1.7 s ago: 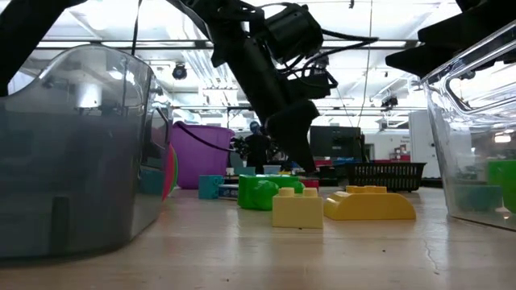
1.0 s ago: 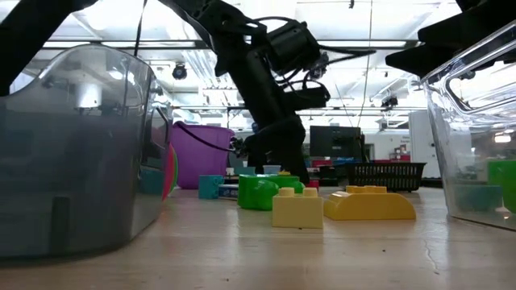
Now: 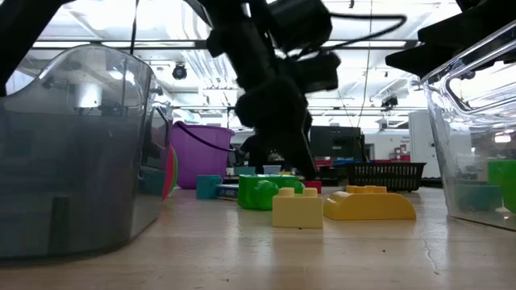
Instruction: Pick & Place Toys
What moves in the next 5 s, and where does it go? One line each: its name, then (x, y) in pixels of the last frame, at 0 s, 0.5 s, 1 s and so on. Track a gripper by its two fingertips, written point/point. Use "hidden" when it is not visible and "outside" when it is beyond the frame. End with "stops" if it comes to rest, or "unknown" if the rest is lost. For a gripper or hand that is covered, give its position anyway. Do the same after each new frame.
red block: (308, 189) (308, 189) (308, 189) (308, 189) (307, 189) (368, 97) (428, 4) (463, 30) (502, 155) (508, 189) (506, 195)
robot's left gripper: (315, 172)/(312, 175) (306, 169)/(310, 175) (307, 174)/(310, 179) (306, 193)/(309, 201) (307, 190)/(309, 194) (364, 116)/(370, 115) (444, 1)/outside (494, 29)/outside (470, 65)/outside (397, 55)/(406, 30) (331, 134)/(333, 136)
robot's right gripper: (415, 40)/(386, 62) (415, 39)/(386, 62) (415, 39)/(386, 62) (415, 40)/(386, 62) (414, 36)/(385, 59) (445, 16)/(408, 41) (450, 20)/(417, 46) (447, 26)/(415, 49) (447, 25)/(415, 49) (447, 31)/(415, 53) (446, 31)/(414, 54)

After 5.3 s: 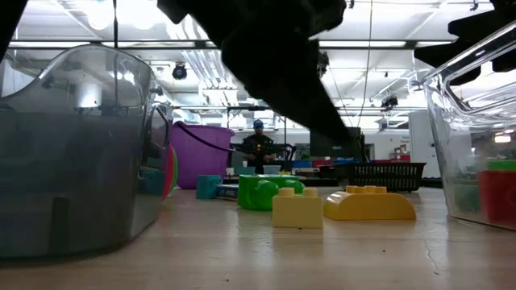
curved yellow block: (369, 205) (369, 205) (369, 205) (369, 205) (369, 205) (369, 205) (356, 202) (344, 144) (339, 98) (339, 88) (339, 85)
pale yellow square block: (298, 209) (298, 209) (298, 209) (298, 209) (295, 209) (276, 209) stops
robot's left gripper: (339, 137)/(347, 137) (344, 130)/(356, 131) (360, 130)/(380, 119) (362, 144)/(382, 139) (346, 189)/(362, 203) (353, 211)/(375, 228) (349, 210)/(357, 216) (334, 147)/(341, 150) (334, 95)/(342, 103) (331, 82)/(337, 91) (334, 78)/(340, 88)
robot's right gripper: (446, 30)/(414, 54) (446, 31)/(414, 54) (445, 33)/(414, 56) (444, 34)/(414, 56) (442, 38)/(413, 60) (440, 39)/(412, 60) (440, 43)/(412, 64) (440, 43)/(412, 65) (412, 32)/(399, 71) (372, 56)/(369, 93) (328, 74)/(330, 107)

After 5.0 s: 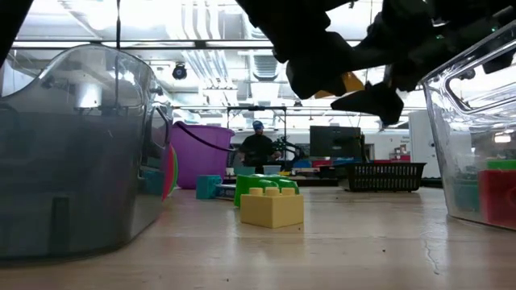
curved yellow block: (339, 85) (338, 84) (338, 83) (343, 74) (349, 66) (372, 53) (464, 24) hidden hidden hidden hidden
robot's left gripper: (334, 78)/(340, 88) (334, 78)/(340, 89) (331, 77)/(336, 87) (330, 41)/(354, 62) outside (211, 6)/outside (210, 18)/outside (210, 19)/outside (211, 21)/outside (211, 23)/(202, 0) (247, 68)/(249, 55)
robot's right gripper: (328, 74)/(330, 107) (329, 77)/(328, 89) (329, 77)/(328, 85) (332, 83)/(331, 89) (332, 71)/(330, 77) (364, 46)/(359, 53) (490, 10)/(470, 23) outside outside outside outside/(445, 6)

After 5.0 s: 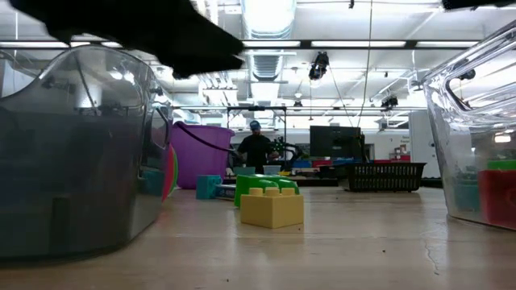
wide teal block: (477, 198) (477, 198) (477, 198) (477, 198) (477, 198) (477, 198) (477, 198) (464, 198) (443, 199) stops
robot's left gripper: (247, 68)/(249, 55) (323, 123)/(334, 124) (382, 139)/(399, 139) (413, 157)/(439, 161) (385, 174)/(410, 183) (340, 108)/(346, 104) (261, 73)/(261, 73) (251, 75)/(251, 75) (251, 78)/(251, 77) (250, 82)/(250, 82) (250, 83)/(250, 83)
robot's right gripper: outside/(445, 6) outside/(434, 1) (454, 5)/(437, 18) (454, 9)/(437, 21) (443, 16)/(434, 25) (468, 88)/(464, 88) (465, 122)/(465, 122) (500, 182)/(500, 182) (447, 193)/(447, 194) (421, 147)/(420, 147) (460, 204)/(460, 204)

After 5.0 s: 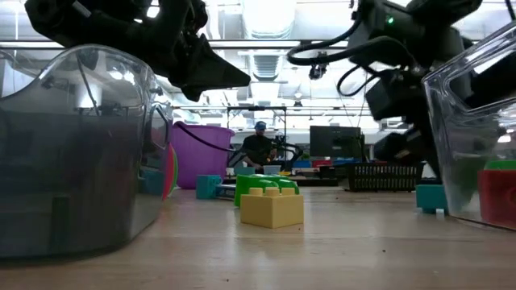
wide teal block: (441, 199) (402, 200) (392, 201) stops
robot's left gripper: (250, 83)/(250, 83) (249, 84)/(249, 84) (246, 93)/(246, 93) (283, 106)/(281, 103) (339, 138)/(341, 143) (353, 145)/(355, 154) (359, 164)/(377, 165) (381, 196)/(414, 207) (375, 203)/(406, 216) (382, 206)/(394, 211) (380, 206)/(394, 213)
robot's right gripper: (460, 204)/(460, 204) (370, 168)/(370, 168) (335, 57)/(335, 57) (371, 30)/(371, 30) (375, 33)/(375, 34) (362, 34)/(353, 48) (357, 49)/(347, 63) (357, 48)/(348, 62) (359, 56)/(350, 69) (360, 61)/(351, 74) (361, 67)/(351, 78)

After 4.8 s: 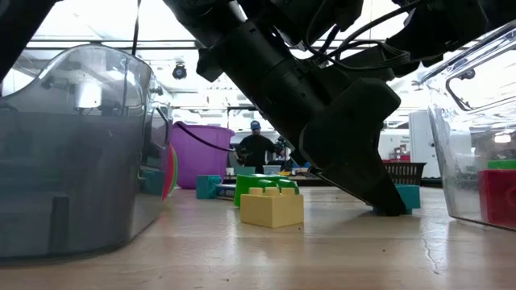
green toy block: (267, 193) (267, 193) (267, 193) (267, 193) (267, 193) (267, 193) (267, 193) (267, 193) (267, 193) (267, 193) (281, 190)
wide teal block: (394, 199) (392, 198) (398, 142) (405, 72) (413, 2) hidden hidden hidden hidden hidden hidden
robot's left gripper: (379, 205)/(396, 213) (379, 207)/(391, 213) (375, 205)/(384, 212) (363, 125)/(373, 123) (419, 10)/outside outside outside (443, 13)/outside (298, 107)/(313, 94) (264, 159)/(282, 155) (261, 189)/(278, 190)
robot's right gripper: (361, 68)/(351, 78) (360, 65)/(351, 76) (366, 29)/(356, 46) (406, 15)/(389, 38) (409, 8)/(391, 33) (409, 9)/(391, 34) (409, 10)/(391, 34) stops

